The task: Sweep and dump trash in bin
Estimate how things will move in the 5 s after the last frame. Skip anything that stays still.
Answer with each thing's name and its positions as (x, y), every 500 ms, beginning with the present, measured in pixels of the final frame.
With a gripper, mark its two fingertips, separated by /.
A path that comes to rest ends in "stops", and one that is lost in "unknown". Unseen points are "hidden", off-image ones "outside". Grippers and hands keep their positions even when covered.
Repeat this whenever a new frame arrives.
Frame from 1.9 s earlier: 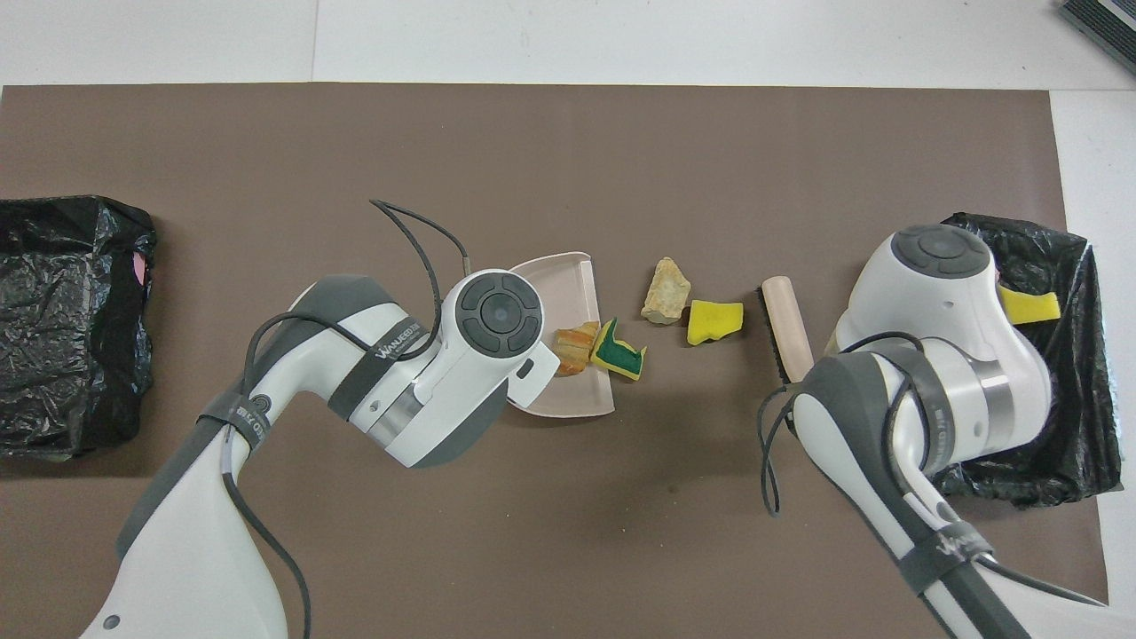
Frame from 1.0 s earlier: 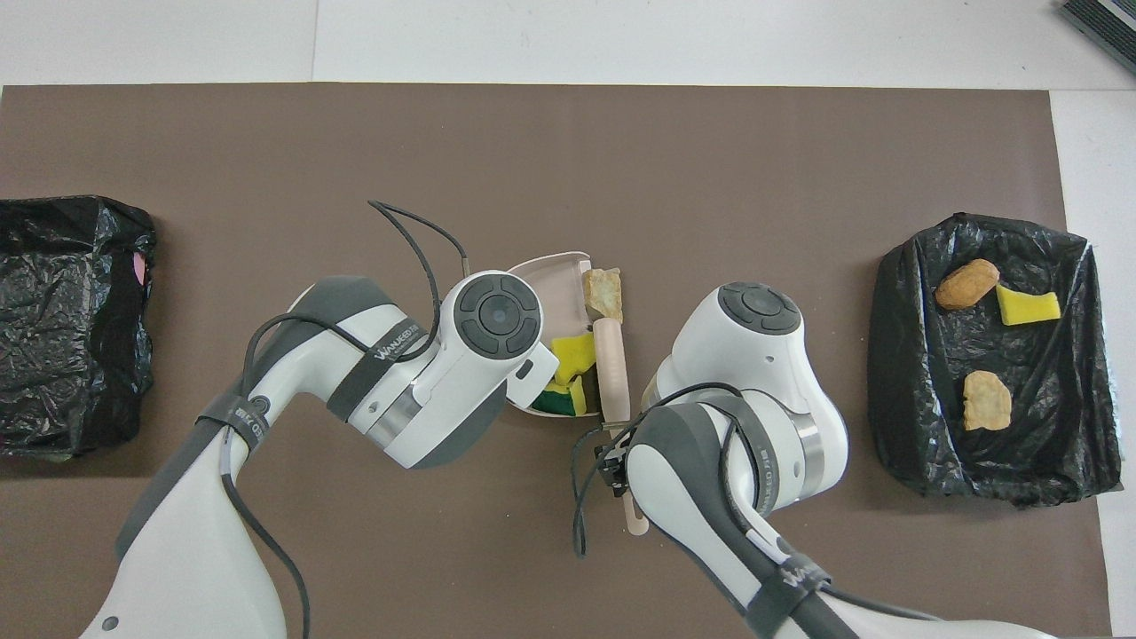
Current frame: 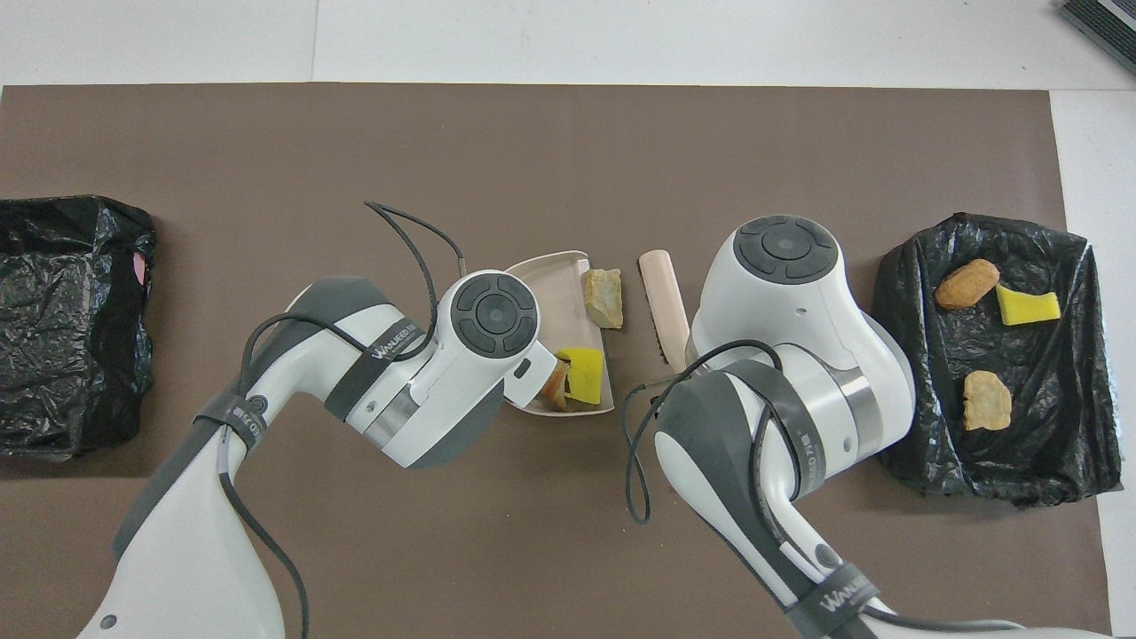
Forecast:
beige dustpan: (531, 337) (516, 337) (503, 338) (504, 340) (495, 336) (419, 307) (240, 273) (86, 282) (0, 302) hidden hidden
beige hand brush: (680, 359) (633, 376) (592, 391) (594, 395) (647, 406) (647, 442) (593, 485) (605, 516) (603, 533) stops
orange striped croissant piece: (550, 382) (538, 385) (527, 389) (526, 391) (505, 386) (418, 355) (247, 324) (121, 332) hidden hidden (39, 311)
yellow and green sponge piece: (580, 375) (565, 376) (552, 379) (553, 386) (545, 384) (467, 357) (298, 325) (128, 340) (0, 369) hidden (24, 378)
yellow sponge piece: hidden hidden hidden hidden hidden (402, 273) (220, 237) (87, 241) hidden hidden hidden
pale bread chunk: (603, 296) (573, 310) (546, 322) (540, 329) (532, 328) (456, 297) (279, 258) (149, 261) hidden hidden (0, 372)
robot's left gripper: (462, 358)/(459, 337) (455, 359)/(450, 338) (447, 368)/(442, 346) (445, 363)/(442, 342) (435, 355)/(434, 333) (360, 321)/(360, 298) (150, 295)/(147, 270) outside outside outside outside
robot's right gripper: (707, 427)/(688, 431) (671, 415)/(654, 420) (610, 452)/(592, 455) (607, 460)/(589, 462) (677, 475)/(656, 476) (661, 508)/(639, 509) (597, 563)/(576, 563) (621, 589)/(601, 588) (605, 612)/(586, 612) (615, 618)/(596, 618) (619, 617)/(600, 617)

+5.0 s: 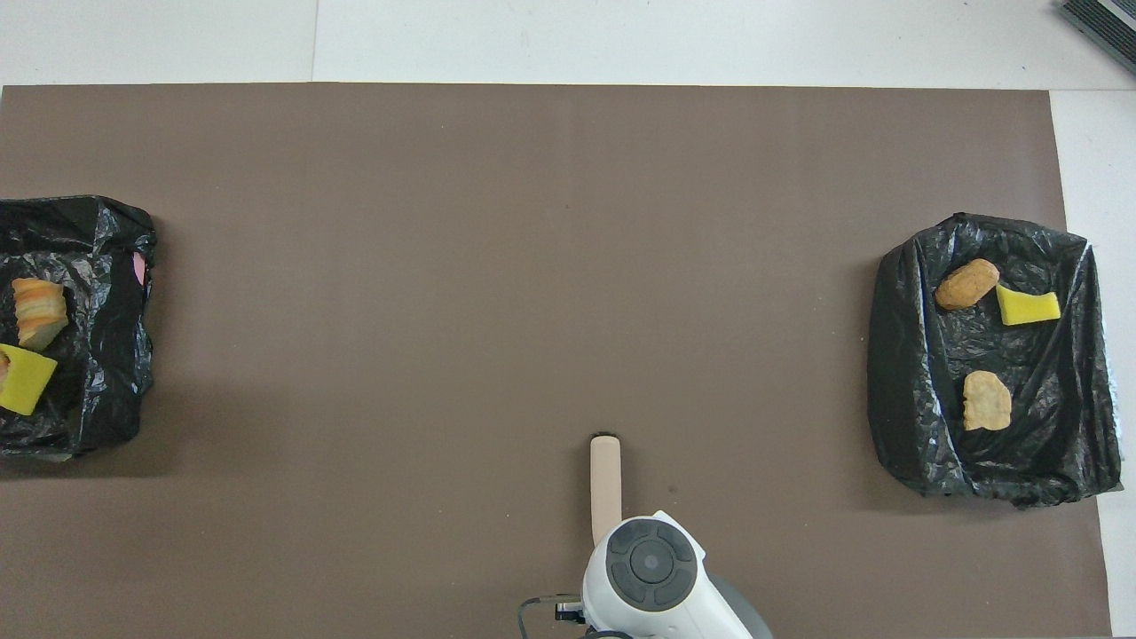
beige dustpan: hidden hidden hidden (0, 275) (117, 237) (311, 222) (444, 217) (549, 230) (585, 251) (604, 255) (604, 262)
robot's left gripper: outside outside outside outside (5, 276)/outside (249, 285)/(231, 266) (410, 295)/(388, 284) (537, 307)/(514, 302) (598, 306)/(576, 306) (620, 310)/(598, 312) (627, 318)/(602, 321)
robot's right gripper: (618, 617)/(599, 617) (620, 616)/(601, 616) (629, 616)/(593, 616) (642, 596)/(572, 596) (670, 491)/(599, 490) (733, 413)/(659, 414) (820, 353)/(741, 359) (964, 313)/(872, 322) outside/(1036, 319) outside/(1057, 356) outside/(1040, 382)

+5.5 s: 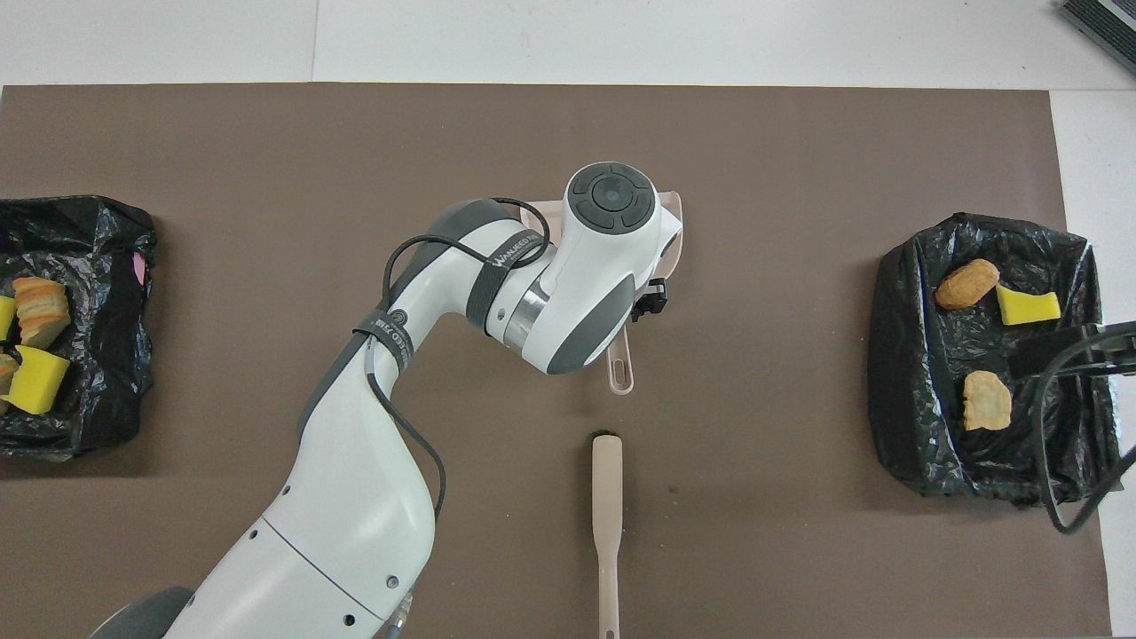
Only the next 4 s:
robot's left gripper: (631, 313)/(579, 317) (557, 292)/(481, 290) (362, 285)/(268, 283) (250, 300)/(142, 293) (168, 313)/(53, 300) (143, 307)/(31, 293) (124, 335)/(11, 322) stops

